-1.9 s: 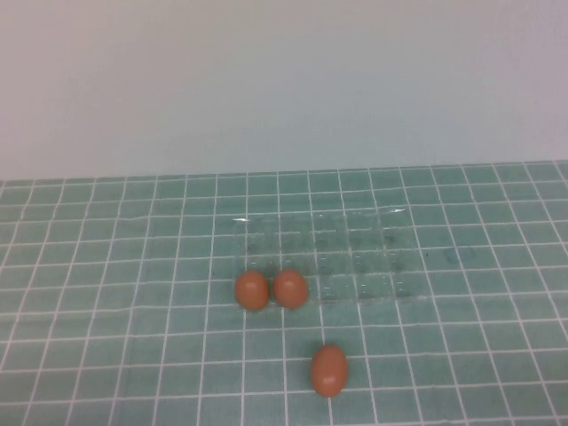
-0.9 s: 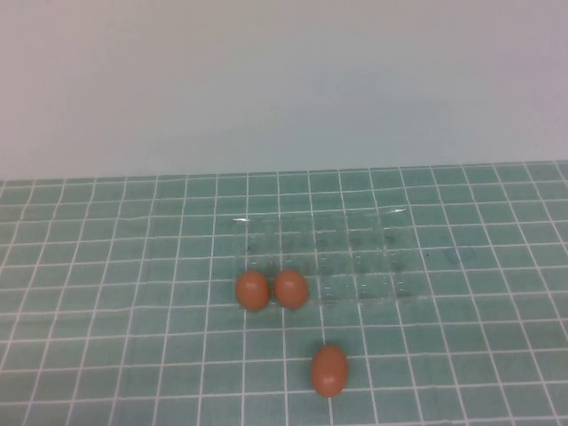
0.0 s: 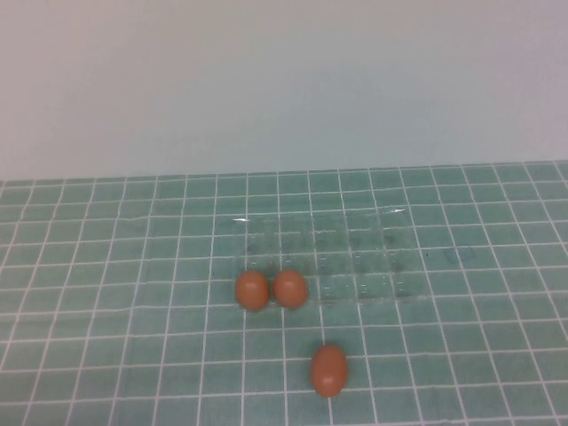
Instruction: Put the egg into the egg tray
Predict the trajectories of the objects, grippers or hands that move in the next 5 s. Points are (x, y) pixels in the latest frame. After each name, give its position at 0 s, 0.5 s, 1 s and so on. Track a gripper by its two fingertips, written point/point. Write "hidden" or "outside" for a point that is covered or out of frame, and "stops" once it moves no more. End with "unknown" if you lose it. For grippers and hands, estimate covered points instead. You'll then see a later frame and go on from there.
robot's right gripper: outside outside outside outside outside outside outside outside (565, 297)/(565, 297) (405, 301)/(405, 301) (345, 308)/(373, 303)

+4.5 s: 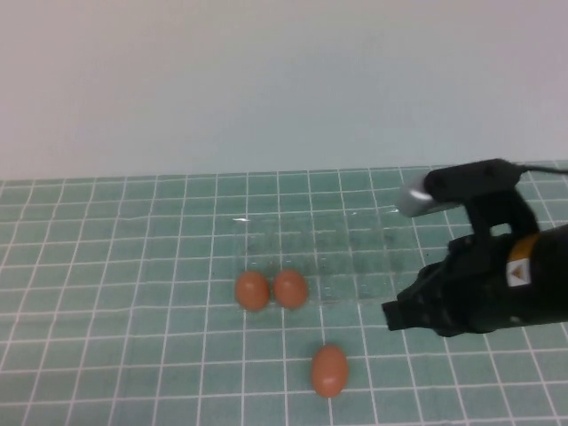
brown egg: (329, 371) (329, 371) (329, 371) (329, 371) (330, 372) (334, 351) (339, 315) (344, 280) (325, 244) (308, 241) (337, 218)
robot's right gripper: (405, 301)/(405, 301) (345, 308)/(373, 303) (315, 348)/(362, 345) (300, 355)/(347, 350) (306, 375)/(351, 370) (310, 375)/(344, 371) (308, 360)/(342, 354) (318, 277)/(354, 267) (316, 249)/(351, 238) (282, 267)/(310, 245) (320, 226)/(351, 206)

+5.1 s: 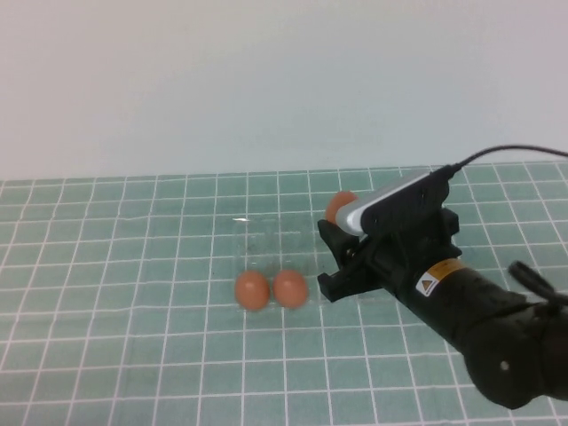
brown egg: (343, 213) (330, 248) (328, 264) (334, 263) (332, 275) (328, 283) stops
robot's right gripper: (327, 224)/(358, 208) (314, 258)/(342, 244) (312, 274)/(339, 259) (319, 269)/(348, 258) (316, 270)/(350, 258) (329, 222)/(334, 219) (372, 167)/(372, 167) (391, 151)/(391, 151) outside outside outside

